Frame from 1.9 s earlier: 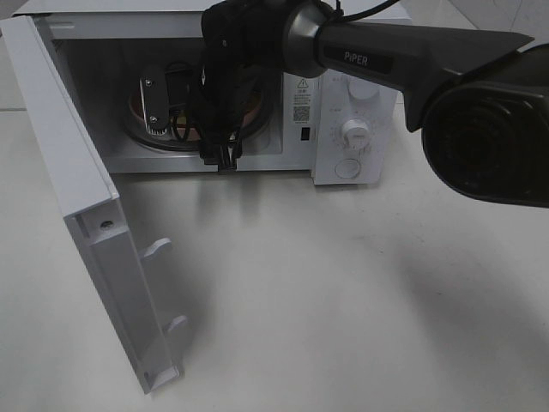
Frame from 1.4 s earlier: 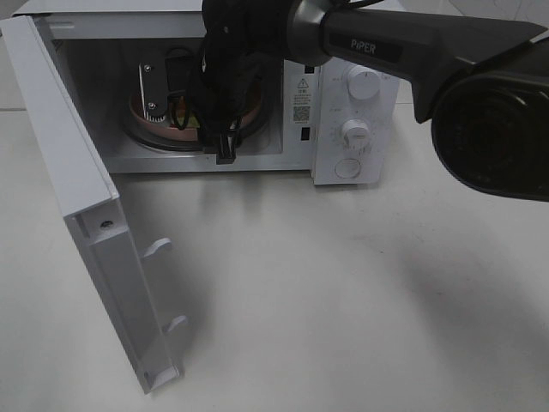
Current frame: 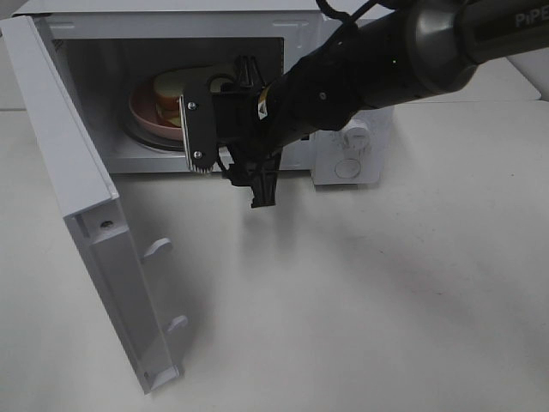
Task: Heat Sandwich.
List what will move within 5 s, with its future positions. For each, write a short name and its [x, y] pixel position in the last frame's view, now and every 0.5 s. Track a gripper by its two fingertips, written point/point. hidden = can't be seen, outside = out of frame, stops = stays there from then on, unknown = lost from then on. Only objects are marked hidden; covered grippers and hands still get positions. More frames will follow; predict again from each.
right gripper: [230, 169]/[228, 131] [253, 179]/[252, 139] [282, 193]/[285, 149] [339, 218]/[347, 179] [408, 238]/[423, 202] [472, 258]/[499, 222] [507, 276]/[545, 240] outside outside outside outside

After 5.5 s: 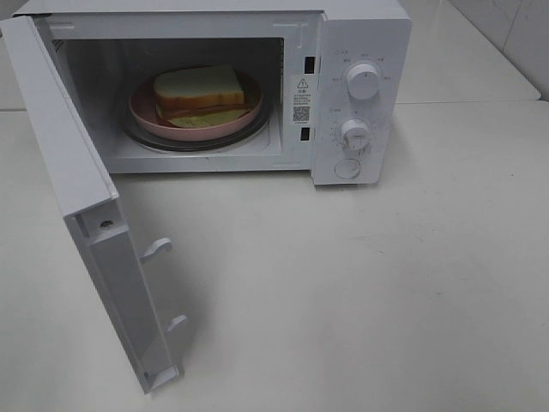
white microwave door: [90, 199] [90, 199] [90, 199] [90, 199] [90, 199] [90, 199] [90, 199] [90, 199] [124, 179] [159, 148] [172, 125]
left gripper: outside outside outside outside outside outside outside [22, 128]/[27, 137] [69, 133]/[74, 143] [119, 116]/[124, 124] [166, 96]/[172, 101]

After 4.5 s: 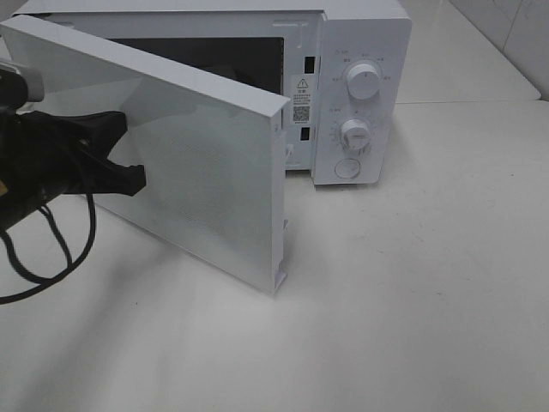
white microwave door: [159, 148] [172, 125] [175, 109] [177, 104] stops
left gripper: [119, 116]/[124, 124] [166, 96]/[172, 101] [202, 79]/[208, 83] [232, 77]/[239, 79] [248, 78]/[255, 80] [245, 80]/[252, 83] [235, 120]/[241, 125] [224, 170]/[229, 177] [217, 200]/[221, 209] outside outside

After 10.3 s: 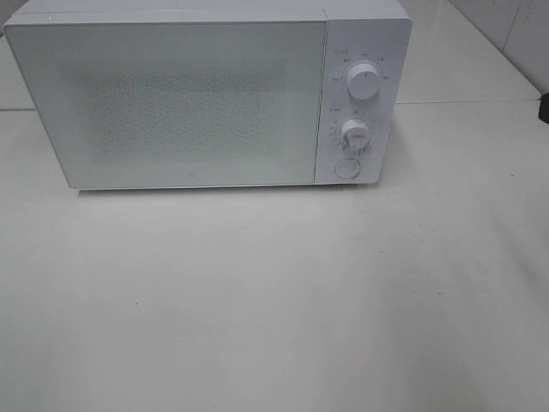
right gripper: [540, 115]/[544, 97] [499, 101]/[506, 84] [437, 105]/[448, 88] [392, 125]/[403, 114] [362, 137]/[380, 133] [348, 140]/[369, 139] [344, 138]/[367, 137] [342, 137]/[365, 136] [343, 136]/[365, 136] [345, 135]/[364, 136] [347, 132]/[363, 138]

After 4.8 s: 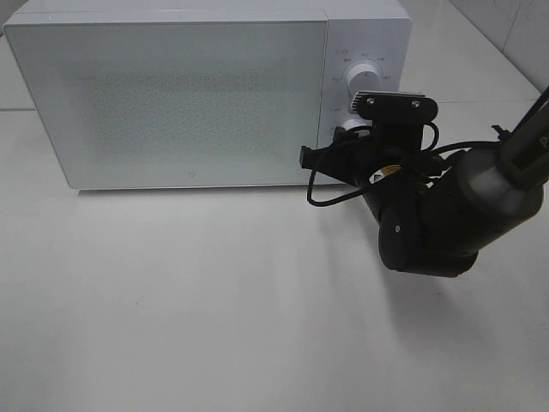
right gripper: [346, 134]/[364, 136] [348, 130]/[362, 140] [352, 126]/[358, 143] [356, 124]/[354, 143] [358, 124]/[353, 144] [358, 124]/[353, 144] [361, 116]/[356, 150] [365, 109]/[360, 156] [368, 117]/[377, 173] [358, 151]/[382, 188] [331, 208]/[351, 189]

